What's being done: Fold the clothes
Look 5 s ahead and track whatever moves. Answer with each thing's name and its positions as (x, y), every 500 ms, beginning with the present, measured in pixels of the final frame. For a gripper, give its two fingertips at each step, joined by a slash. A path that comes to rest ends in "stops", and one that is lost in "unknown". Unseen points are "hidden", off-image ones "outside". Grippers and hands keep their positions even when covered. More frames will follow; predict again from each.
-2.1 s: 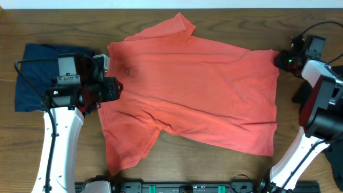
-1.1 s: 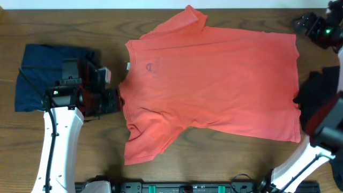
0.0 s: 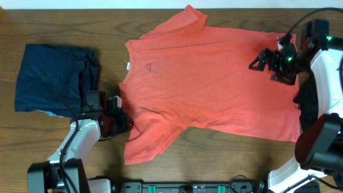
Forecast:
robot's left gripper: (125, 126)/(133, 124) (126, 113)/(126, 112) (123, 127)/(134, 123) (137, 145)/(148, 141) (139, 146)/(151, 143) (146, 148)/(147, 148) (145, 145)/(145, 144) (135, 146)/(152, 142) (142, 153)/(154, 151) (146, 155)/(147, 155) (143, 146)/(143, 146)
robot's right gripper: (250, 67)/(270, 78) (249, 79)/(269, 89) (249, 79)/(270, 90) (250, 79)/(270, 89) (250, 79)/(271, 90) (261, 78)/(280, 92) (263, 87)/(284, 101) (260, 98)/(281, 114) (261, 98)/(281, 113) (261, 98)/(281, 113) (275, 116)/(295, 134)

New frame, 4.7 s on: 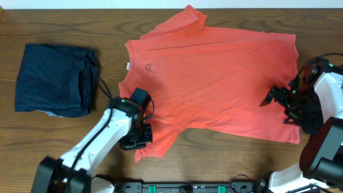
coral red T-shirt: (207, 83) (207, 83) (207, 84) (205, 85) (203, 82) (202, 75) (202, 74) (203, 73) (203, 73) (203, 73) (199, 75)
robot's left gripper: (144, 148)/(145, 148) (142, 146)/(143, 146) (141, 148)/(142, 148) (131, 147)/(132, 147) (122, 144)/(123, 144) (130, 113)/(130, 113) (137, 87)/(137, 87) (140, 78)/(141, 78) (123, 90)/(144, 92) (120, 109)/(138, 109) (122, 111)/(123, 111)
robot's right gripper: (262, 106)/(283, 122) (286, 126)/(300, 144) (287, 136)/(291, 142) (293, 137)/(293, 137) (299, 129)/(299, 129) (304, 98)/(304, 98) (298, 93)/(298, 93) (295, 86)/(299, 93) (283, 88)/(294, 104) (272, 97)/(284, 113) (276, 106)/(289, 119)

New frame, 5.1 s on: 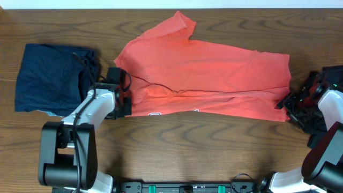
coral red T-shirt: (198, 75) (196, 76) (196, 76) (196, 83) (196, 89) (196, 89) (196, 89) (196, 89) (196, 89) (195, 90) (194, 98)
robot's left gripper: (119, 112)/(120, 112) (116, 110)/(117, 110) (115, 111)/(115, 111) (107, 108)/(107, 108) (101, 110)/(116, 107) (120, 95)/(131, 93) (125, 52)/(137, 52) (121, 97)/(133, 96) (115, 117)/(130, 115) (110, 127)/(112, 127) (102, 139)/(107, 137)
robot's right gripper: (276, 108)/(288, 120) (277, 118)/(282, 123) (289, 117)/(289, 117) (300, 123)/(300, 123) (288, 109)/(302, 120) (283, 87)/(293, 96) (280, 65)/(293, 73) (261, 116)/(277, 127) (261, 119)/(274, 131) (263, 126)/(263, 126) (264, 134)/(272, 141)

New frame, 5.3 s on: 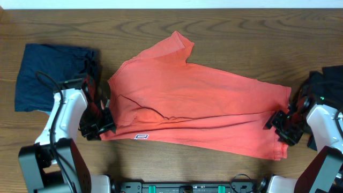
robot's left gripper: (102, 137)/(115, 132) (123, 121)/(125, 121) (126, 119)/(126, 119) (134, 87)/(136, 87) (127, 115)/(127, 115) (141, 92)/(141, 92) (137, 110)/(137, 110) (135, 105)/(135, 105) (160, 95)/(161, 95) (128, 108)/(140, 108) (137, 112)/(138, 112)
robot's right gripper: (265, 128)/(278, 139) (268, 113)/(281, 124) (269, 110)/(281, 121) (269, 108)/(281, 120) stops

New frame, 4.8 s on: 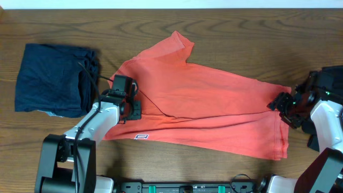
robot's left gripper: (132, 112)/(136, 112) (138, 108)/(139, 108) (149, 94)/(150, 94) (157, 87)/(157, 87) (142, 92)/(151, 92) (149, 94)/(153, 94) (143, 90)/(153, 90) (146, 92)/(154, 92) (156, 91)/(157, 91) (165, 82)/(165, 82) (160, 85)/(173, 85)

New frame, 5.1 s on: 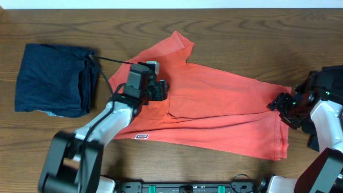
robot's left gripper: (158, 84)/(171, 85) (151, 98)/(152, 98) (154, 103)/(161, 103) (131, 55)/(151, 58) (145, 33)/(163, 36) (166, 43)/(181, 47) (167, 46)/(179, 52) (170, 46)/(171, 46) (154, 40)/(154, 40) (147, 60)/(147, 60) (145, 57)/(145, 58)
robot's right gripper: (268, 106)/(281, 118) (269, 104)/(282, 116) (267, 99)/(280, 110) (274, 60)/(289, 67) (272, 61)/(290, 69) (267, 69)/(284, 77) (266, 72)/(283, 80) (267, 74)/(284, 82) (267, 74)/(285, 82) (269, 74)/(287, 83) (271, 76)/(287, 84)

